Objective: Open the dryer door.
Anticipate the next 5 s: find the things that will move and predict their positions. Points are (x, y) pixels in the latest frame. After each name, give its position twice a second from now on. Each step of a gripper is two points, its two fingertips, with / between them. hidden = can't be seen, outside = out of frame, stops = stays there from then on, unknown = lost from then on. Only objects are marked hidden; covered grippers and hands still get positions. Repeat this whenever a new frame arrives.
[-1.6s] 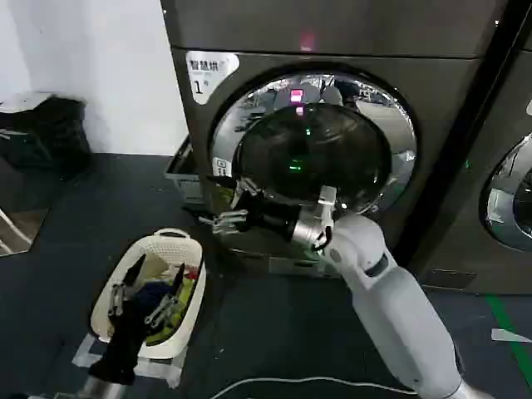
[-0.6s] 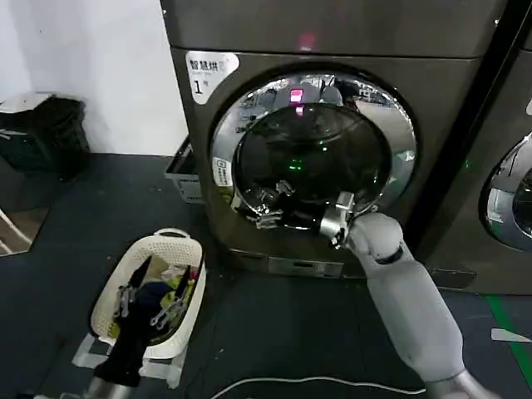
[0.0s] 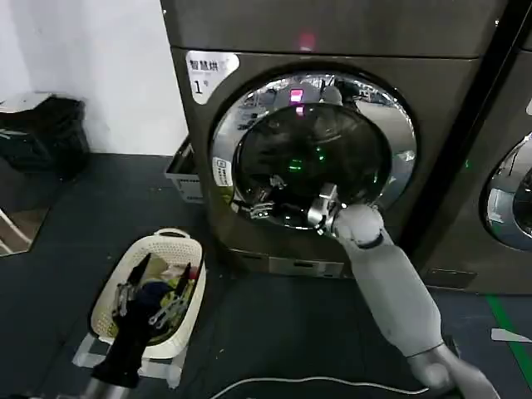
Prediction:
round glass dryer door: (313, 150) (313, 150) (313, 151) (311, 155) (312, 164) (311, 177) (313, 190) (323, 204) (330, 211) (344, 221) (365, 236)
left gripper: (150, 254)/(190, 263) (150, 254)/(190, 263) (150, 254)/(189, 264) (141, 254)/(178, 260) (129, 236)/(163, 241) (133, 209)/(164, 216) (149, 194)/(177, 201) (180, 193)/(206, 203) (220, 206)/(241, 225) (259, 219)/(278, 245) (296, 229)/(317, 257)
right gripper: (230, 200)/(249, 175) (224, 200)/(243, 176) (218, 202)/(236, 178) (214, 215)/(232, 187) (215, 240)/(233, 203) (221, 270)/(235, 227) (232, 299)/(241, 250) (257, 327)/(263, 272) (292, 327)/(292, 276) outside outside

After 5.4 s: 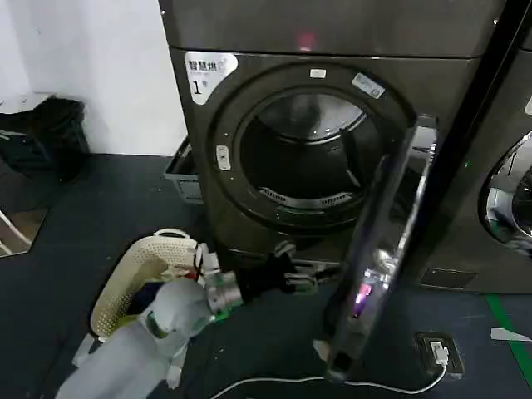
round glass dryer door: (382, 247) (425, 258) (462, 259) (485, 255) (500, 246) (507, 238) (509, 234) stops
left gripper: (326, 237)/(347, 268) (357, 249)/(377, 282) (391, 260)/(414, 297) (437, 259)/(461, 297) (470, 249)/(495, 287) (483, 240)/(506, 277) (454, 230)/(477, 262) (443, 223)/(469, 255) (432, 216)/(461, 249) (387, 219)/(416, 252) (319, 230)/(347, 261)

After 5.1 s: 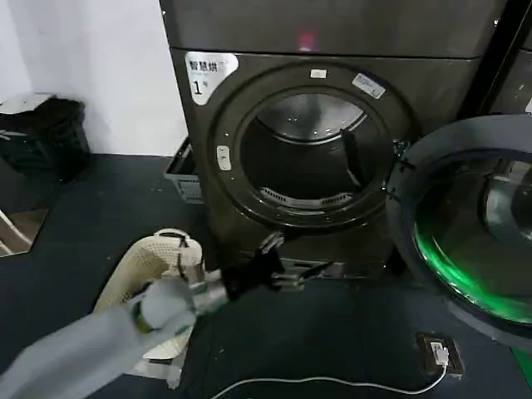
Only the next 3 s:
left gripper: (306, 232)/(333, 263) (260, 259)/(267, 298) (202, 262)/(202, 300) (150, 261)/(153, 303) (139, 264)/(139, 303) (128, 268)/(126, 304) (117, 271)/(112, 305)

